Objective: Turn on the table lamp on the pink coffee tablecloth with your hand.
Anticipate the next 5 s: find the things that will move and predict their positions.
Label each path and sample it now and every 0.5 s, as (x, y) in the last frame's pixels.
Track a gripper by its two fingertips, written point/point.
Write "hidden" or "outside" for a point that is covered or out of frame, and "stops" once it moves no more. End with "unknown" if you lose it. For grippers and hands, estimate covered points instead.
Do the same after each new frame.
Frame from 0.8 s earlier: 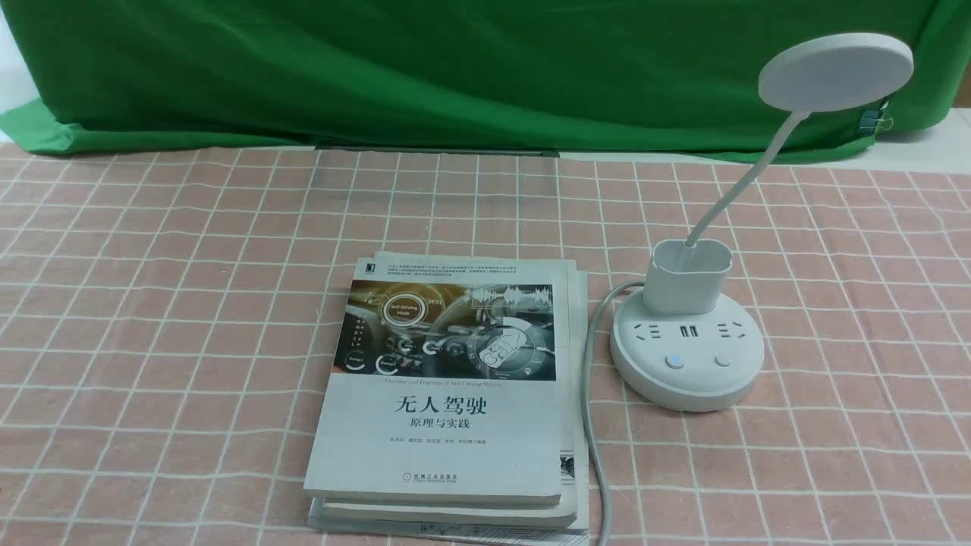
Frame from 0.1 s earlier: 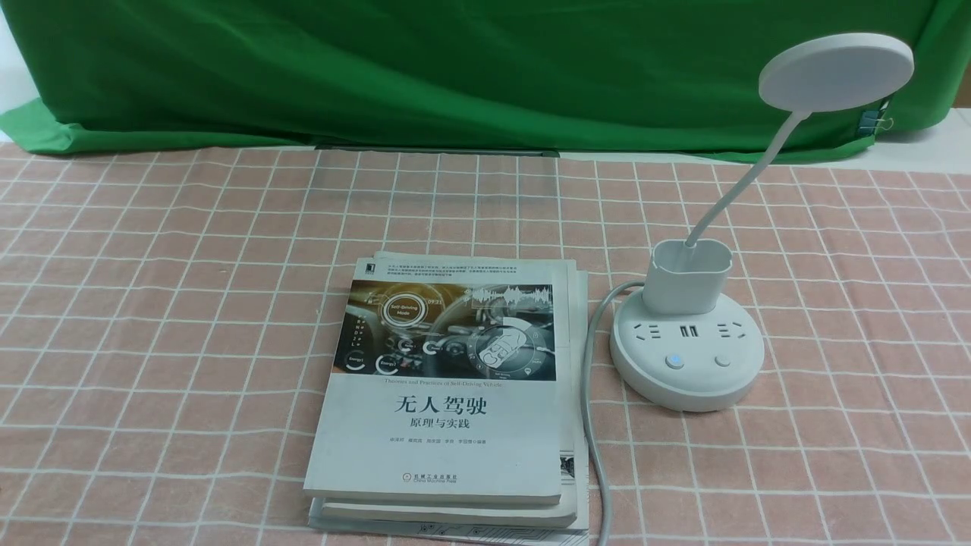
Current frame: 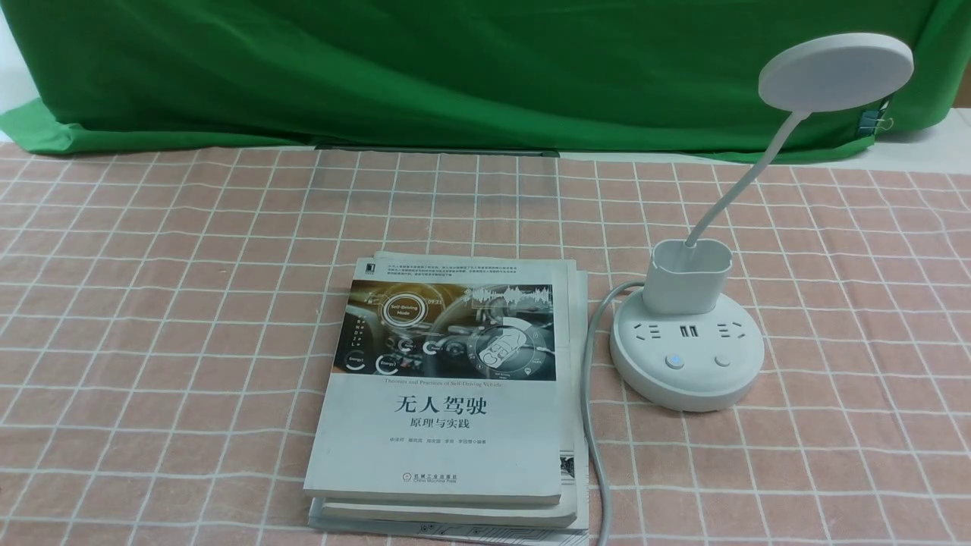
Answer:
robot's right gripper: outside outside outside (969, 416)/outside (772, 385)/(783, 382) (729, 345)/(732, 344) (721, 349)/(724, 348) (717, 359)/(720, 358) (727, 327)/(731, 326) (853, 362)/(857, 361) (943, 411)/(948, 411)

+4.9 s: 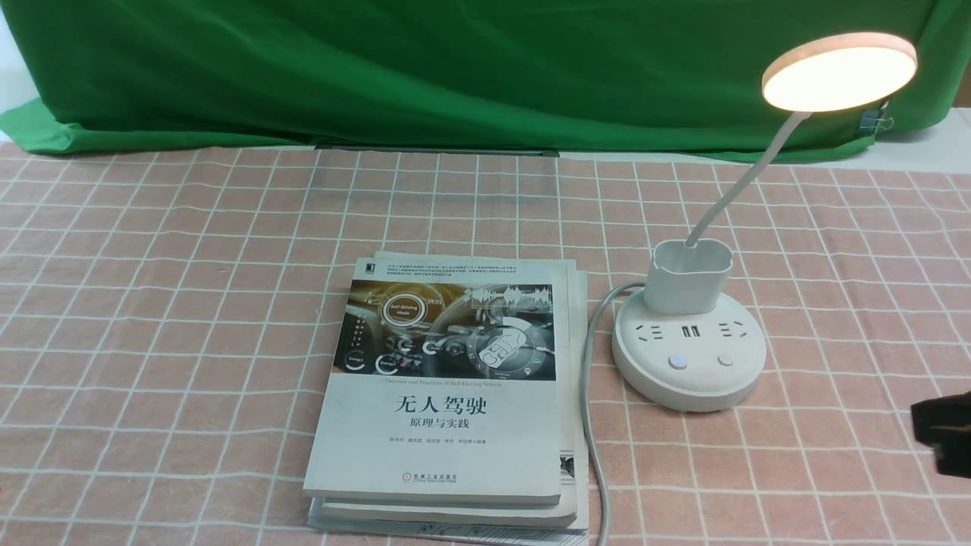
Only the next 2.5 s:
robot's right gripper: (925, 419)/(930, 419) outside outside outside outside unknown

